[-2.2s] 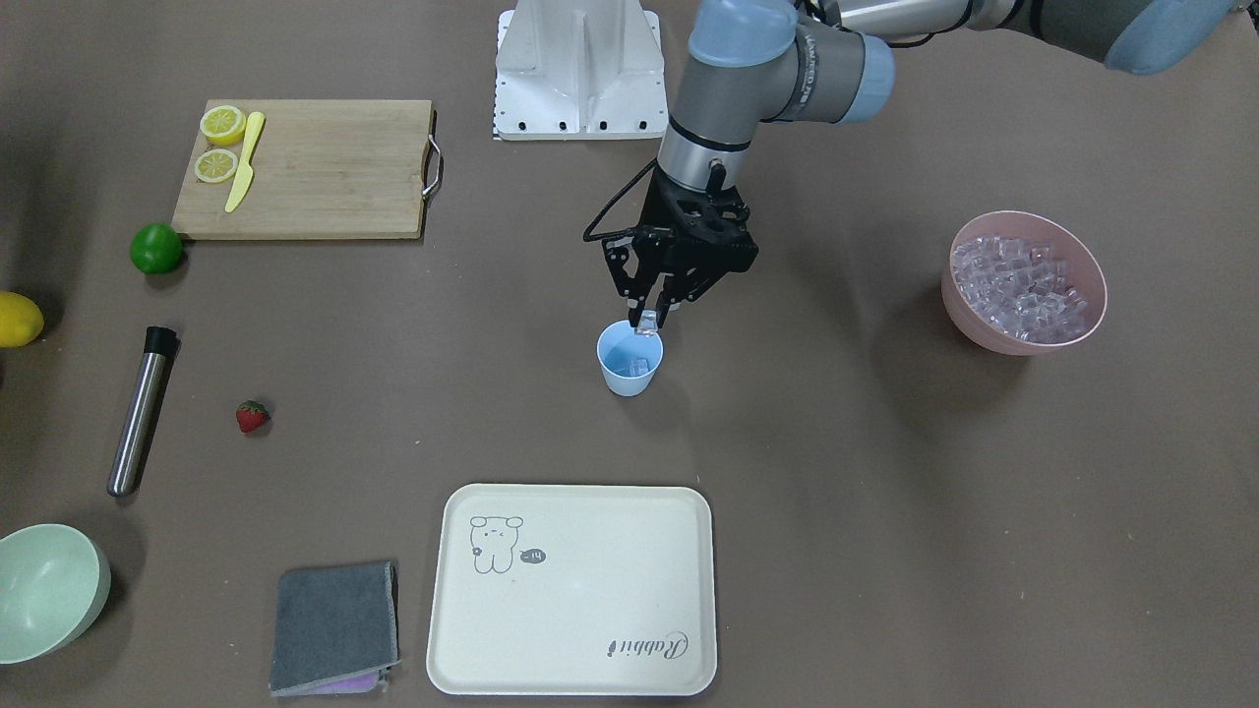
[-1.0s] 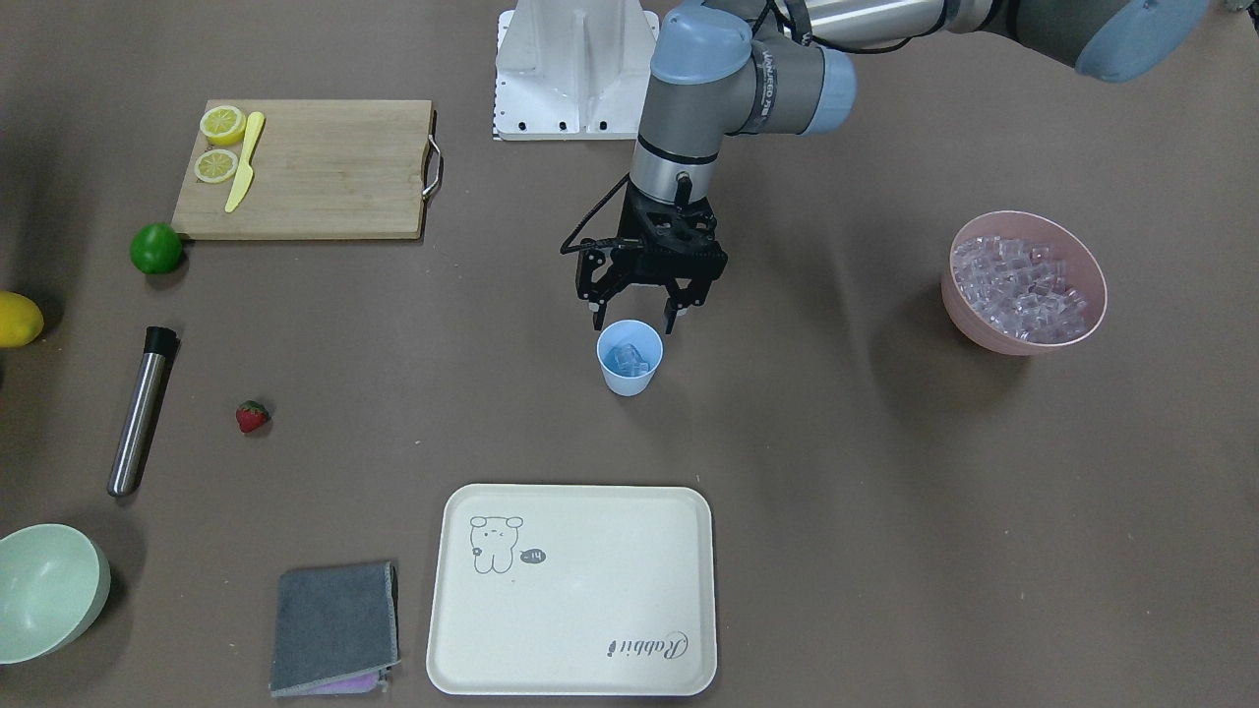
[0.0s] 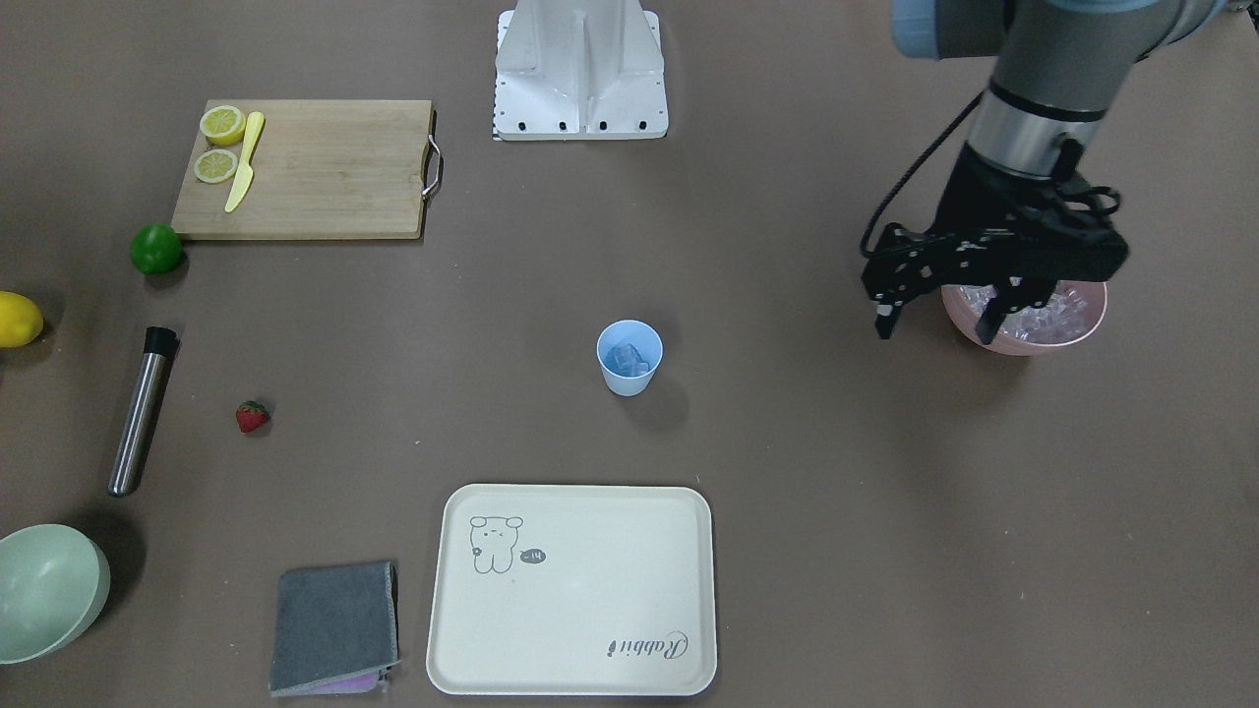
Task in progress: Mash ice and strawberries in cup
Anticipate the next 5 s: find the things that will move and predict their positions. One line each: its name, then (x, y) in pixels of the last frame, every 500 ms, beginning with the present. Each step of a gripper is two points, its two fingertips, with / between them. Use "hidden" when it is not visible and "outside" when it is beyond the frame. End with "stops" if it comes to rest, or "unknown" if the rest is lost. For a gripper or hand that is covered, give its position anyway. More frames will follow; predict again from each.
red strawberry: (252, 417) (252, 417) (252, 417) (252, 417) (252, 417) (248, 419) (242, 422) (262, 445) (345, 446) (536, 384) (613, 350)
robot's left gripper: (975, 340)/(882, 335) (1136, 321)/(1039, 303) (1165, 313)/(1070, 291) (1166, 315)/(1072, 294) (1166, 317)/(1071, 295) (1166, 318)/(1071, 296) (1166, 318)/(1071, 296) (1166, 318)/(1072, 296) (1172, 317)/(1078, 296) (1208, 315)/(1112, 298) (1242, 313)/(1147, 300)
robot's right gripper: outside (66, 390)/outside (211, 409)/(129, 429) (277, 416)/(201, 430) (289, 414)/(215, 427) (285, 413)/(216, 426) (265, 423)/(237, 428) (250, 448)/(221, 454) (370, 462)/(340, 469) (584, 389)/(556, 397) (639, 351)/(612, 360)

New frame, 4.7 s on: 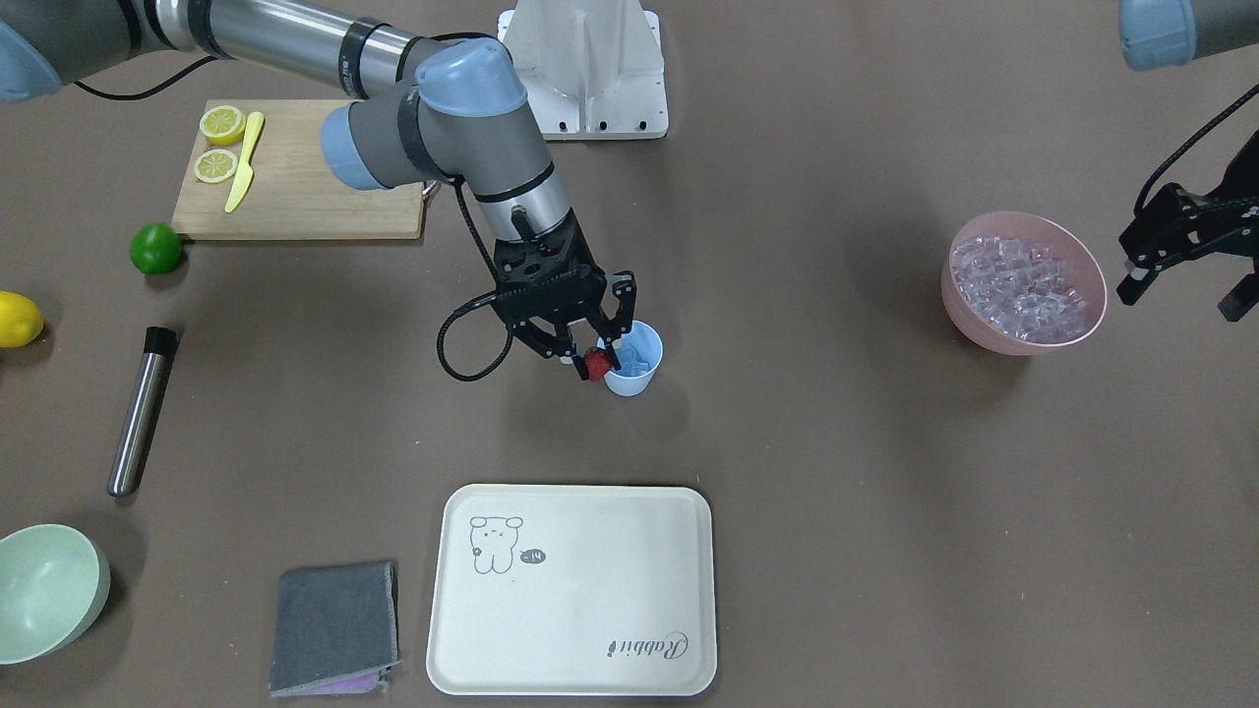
red strawberry: (598, 364) (620, 344) (625, 353) (624, 366) stops
robot's left gripper: (1221, 315)/(1125, 300) (1247, 311)/(1152, 299) (1249, 310)/(1155, 297) (1250, 310)/(1154, 297) (1250, 305)/(1153, 290) (1246, 306)/(1148, 289) (1243, 307)/(1143, 289) (1244, 310)/(1143, 291) (1245, 315)/(1144, 296) stops
robot's right gripper: (615, 369)/(587, 378) (642, 346)/(615, 355) (650, 334)/(614, 346) (663, 320)/(591, 340) (570, 338)/(487, 349) (258, 407)/(164, 414) (85, 412)/outside (73, 464)/outside (123, 460)/(39, 463) (161, 457)/(80, 461) (159, 458)/(79, 460)

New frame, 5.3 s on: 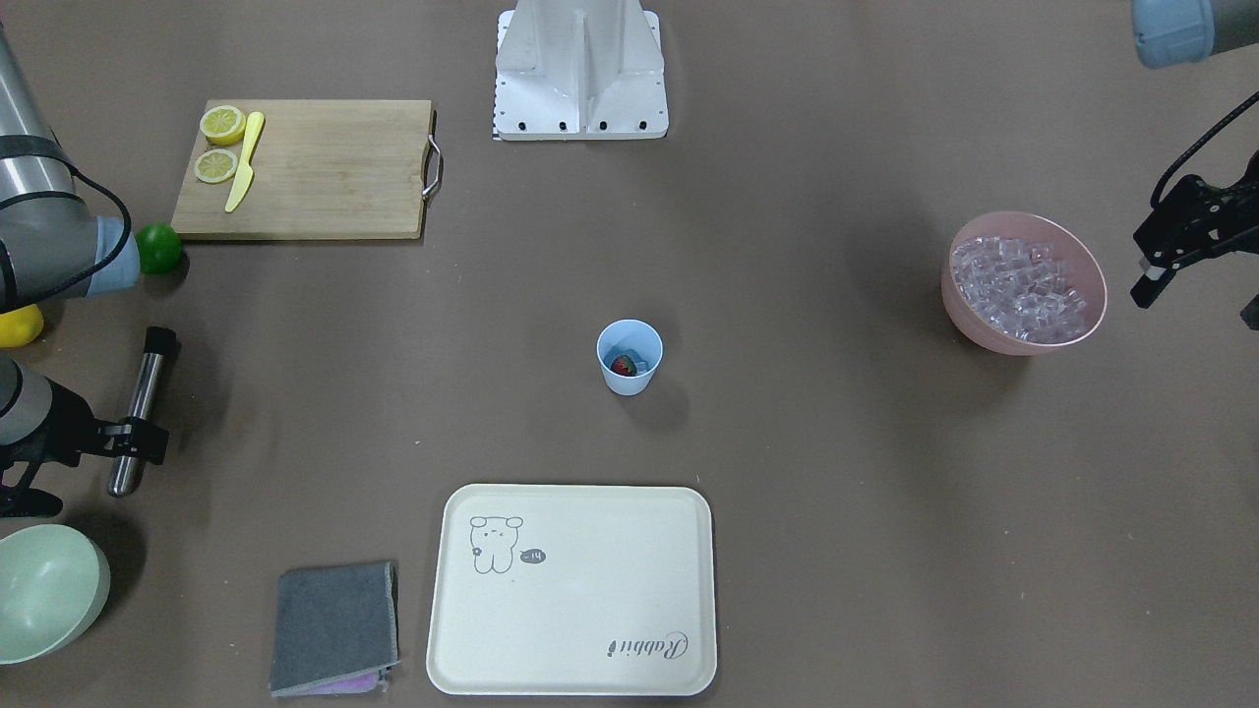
steel muddler with black tip: (144, 411) (141, 414) (138, 416) (112, 433) (139, 426) (275, 384) (464, 328) (586, 302) (615, 319) (644, 335) (650, 333)
robot's left gripper: (1244, 324)/(1141, 303) (1244, 326)/(1140, 305) (1243, 326)/(1140, 305) (1242, 324)/(1140, 304) outside/(1163, 305) outside outside outside stops
robot's right gripper: (160, 457)/(81, 460) (147, 459)/(111, 460) (142, 462)/(118, 463) (104, 488)/(78, 490) (113, 478)/(83, 484) (267, 410)/(239, 428) (515, 324)/(494, 345) (643, 275)/(621, 296) (677, 318)/(656, 337) (667, 326)/(647, 343) (660, 331)/(641, 347)

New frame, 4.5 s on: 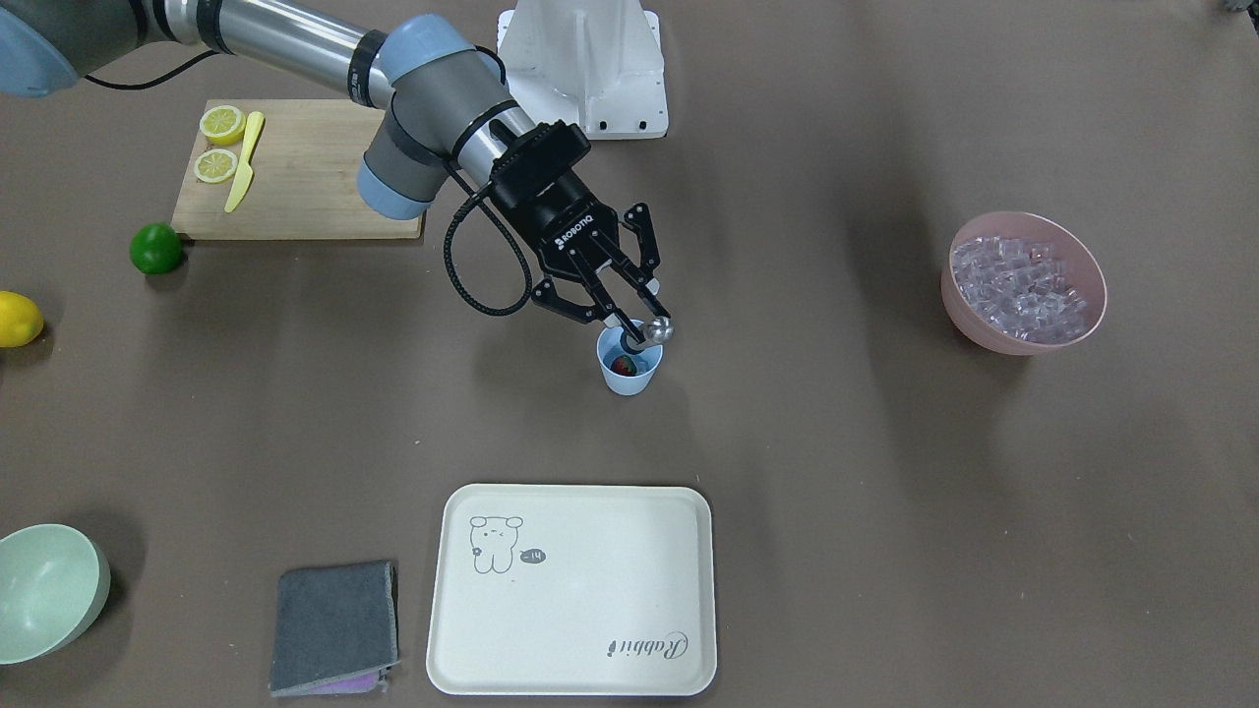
steel muddler with black tip: (645, 336) (650, 332) (655, 328) (657, 330) (656, 336) (655, 342) (653, 348) (651, 353) (638, 363) (582, 380) (390, 414)
robot's right gripper: (667, 326)/(646, 344) (660, 331)/(641, 348) (667, 327)/(648, 343) (691, 308)/(671, 327) (683, 328)/(660, 346) (677, 338)/(656, 355) (661, 352)/(641, 368) (675, 348)/(654, 364) (680, 342)/(655, 361) (626, 382)/(597, 401) (276, 547)/(237, 560)

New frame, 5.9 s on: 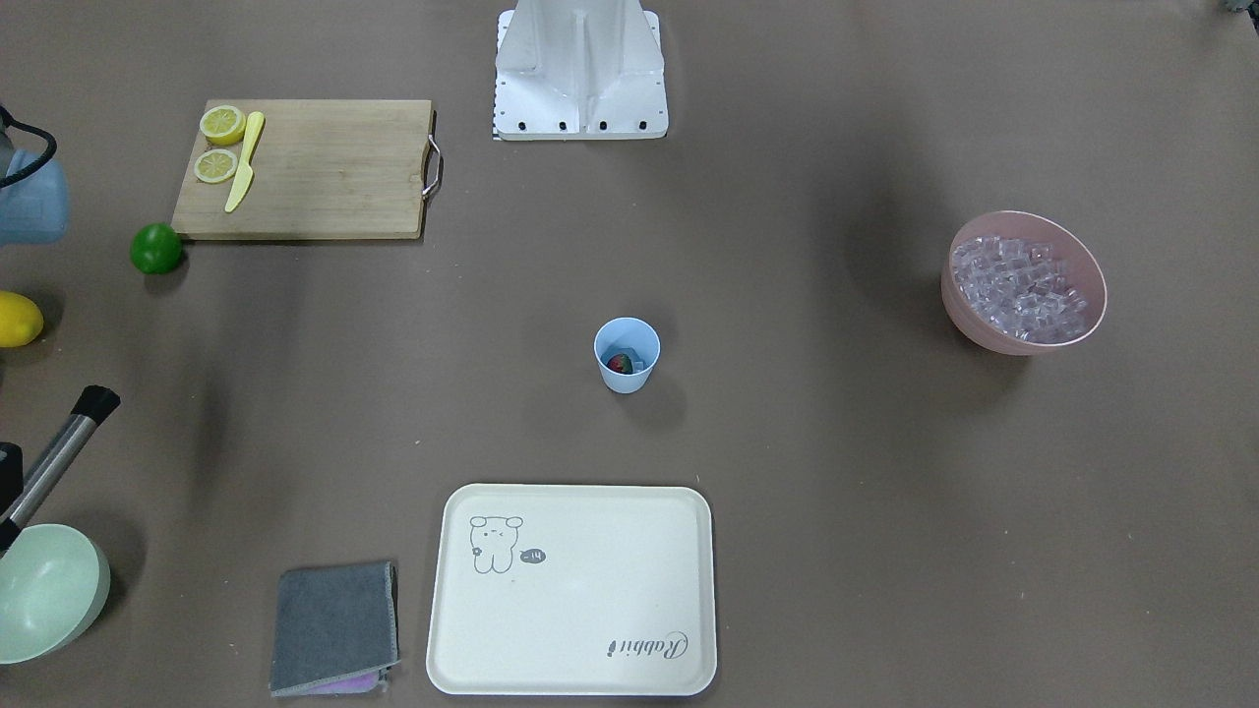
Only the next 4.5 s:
steel muddler with black tip: (45, 476) (74, 450) (103, 425) (131, 400) stops
robot's right gripper: (8, 547)/outside (105, 496)/(78, 497) (155, 465)/(130, 467) (136, 448)/(111, 449) (149, 446)/(84, 449) (114, 435)/(22, 442) outside outside outside outside

